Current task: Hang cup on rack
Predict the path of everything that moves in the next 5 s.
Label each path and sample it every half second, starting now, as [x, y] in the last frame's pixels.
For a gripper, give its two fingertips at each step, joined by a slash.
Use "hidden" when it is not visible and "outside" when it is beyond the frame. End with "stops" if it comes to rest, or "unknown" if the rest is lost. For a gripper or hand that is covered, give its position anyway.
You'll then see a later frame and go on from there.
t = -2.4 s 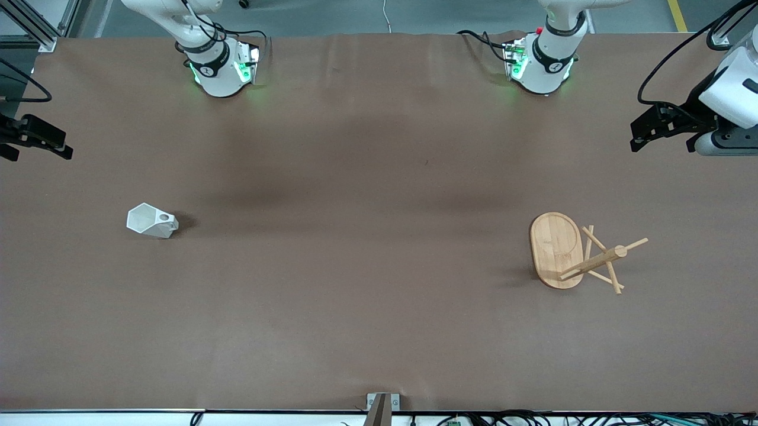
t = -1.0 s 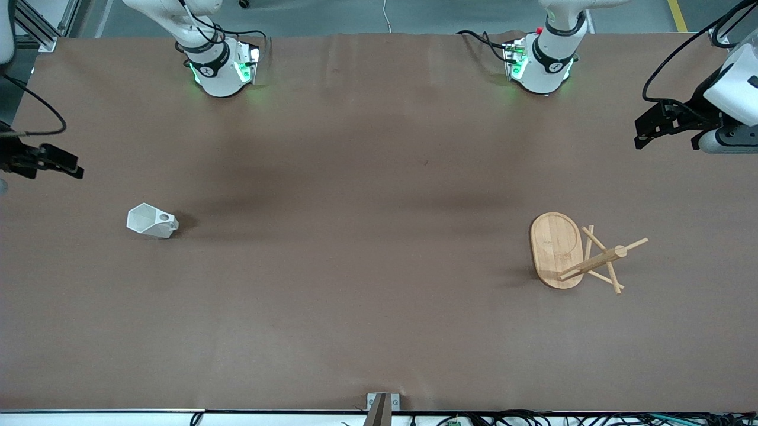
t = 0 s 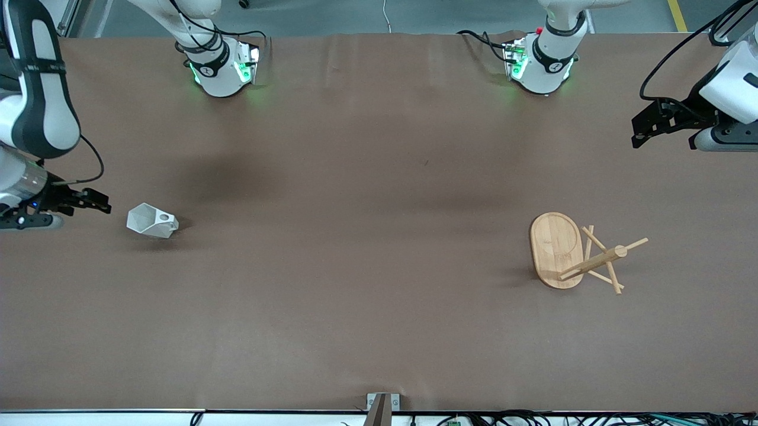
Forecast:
white faceted cup: [152, 220] [152, 220] [152, 220] [152, 220] [155, 221] [155, 226] [187, 228] [253, 220] [319, 193] [359, 149] [371, 121]
robot's left gripper: [636, 144]/[688, 145] [636, 144]/[689, 145] [636, 144]/[688, 145] [636, 144]/[688, 145] [636, 144]/[688, 145] [635, 144]/[687, 145] [634, 144]/[686, 145] [551, 132]/[599, 145] [456, 97]/[493, 128] [405, 90]/[428, 128] [404, 95]/[422, 134]
robot's right gripper: [73, 212]/[107, 210] [95, 221]/[127, 219] [111, 223]/[139, 221] [124, 224]/[144, 222] [135, 223]/[136, 223] [135, 228]/[136, 228] [155, 236]/[157, 236] [232, 230]/[233, 230] [307, 199]/[308, 199] [350, 150]/[351, 150] [355, 129]/[356, 128]

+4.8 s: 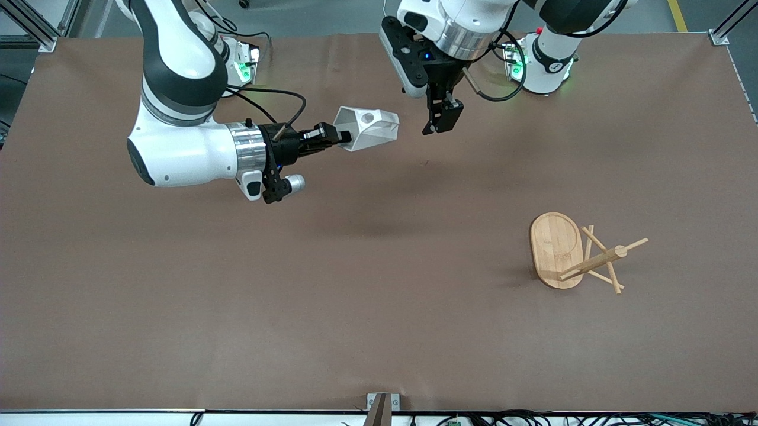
white faceted cup: [366, 128] [377, 114] [381, 107] [384, 109] [452, 154] [522, 198] [545, 216] [551, 221] [555, 223] [558, 227] [563, 231]
robot's left gripper: [407, 94]/[426, 132] [397, 89]/[413, 128] [395, 88]/[411, 126] [397, 95]/[409, 124] [436, 125]/[453, 152] [522, 169]/[548, 188] [545, 189]/[572, 204] [545, 197]/[571, 208] [546, 198]/[572, 209] [555, 201]/[580, 213] [559, 206]/[583, 219]
robot's right gripper: [350, 136]/[351, 135] [361, 122]/[362, 122] [369, 116]/[370, 115] [369, 117]/[371, 116] [346, 142]/[359, 129] [238, 192]/[261, 180] [145, 213]/[174, 210] [71, 207]/[108, 207] [52, 188]/[93, 187] [32, 167]/[78, 165] [6, 162]/[57, 160]

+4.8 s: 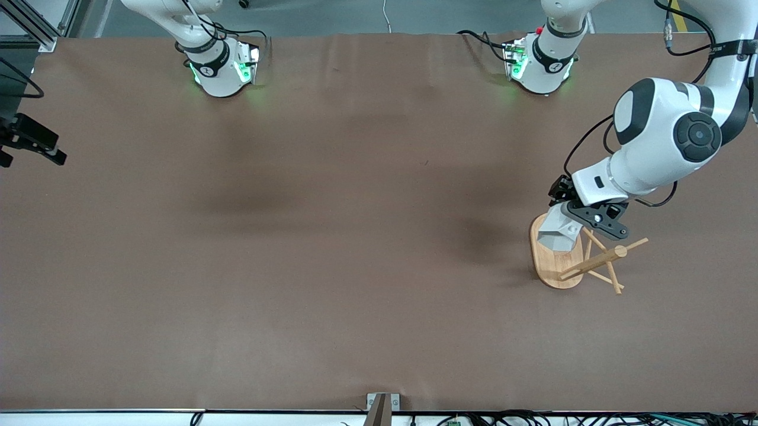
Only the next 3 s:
white faceted cup: [560, 228] [566, 233] [572, 241] [578, 250] stops
robot's left gripper: [554, 203]/[579, 216] [561, 207]/[585, 222] [570, 214]/[593, 229] [574, 217]/[607, 237] [593, 206]/[633, 217] [610, 204]/[654, 207] [651, 188]/[701, 188]
robot's right gripper: [14, 163]/[63, 161] [12, 168]/[62, 167] [24, 178]/[72, 176] stops

